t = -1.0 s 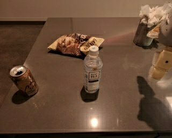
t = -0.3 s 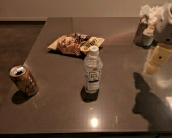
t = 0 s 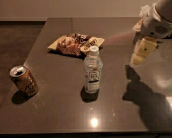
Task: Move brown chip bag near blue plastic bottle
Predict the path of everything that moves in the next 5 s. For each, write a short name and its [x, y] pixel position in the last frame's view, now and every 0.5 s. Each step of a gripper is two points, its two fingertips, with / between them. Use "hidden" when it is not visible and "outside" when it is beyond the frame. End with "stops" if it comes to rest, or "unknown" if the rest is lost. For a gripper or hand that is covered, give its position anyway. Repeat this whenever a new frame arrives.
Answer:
brown chip bag: [76, 45] [76, 45] [76, 45] [76, 45] [76, 44] [76, 44] [76, 44] [82, 47] [91, 49] [97, 54] [99, 58]
robot gripper: [133, 66]/[134, 29] [114, 57]/[118, 26] [97, 52]/[103, 25] [85, 51]/[92, 26] [81, 52]/[87, 32] [81, 53]/[86, 38] [84, 53]/[87, 44] [92, 51]/[94, 44] [101, 50]/[103, 44] [108, 54]/[110, 48] [112, 59]/[113, 52]

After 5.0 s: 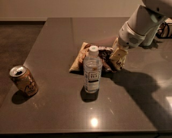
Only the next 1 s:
brown chip bag: [99, 58] [98, 61] [98, 64]
robot gripper: [112, 59]/[113, 52] [112, 62]/[113, 55] [112, 65]/[114, 58]

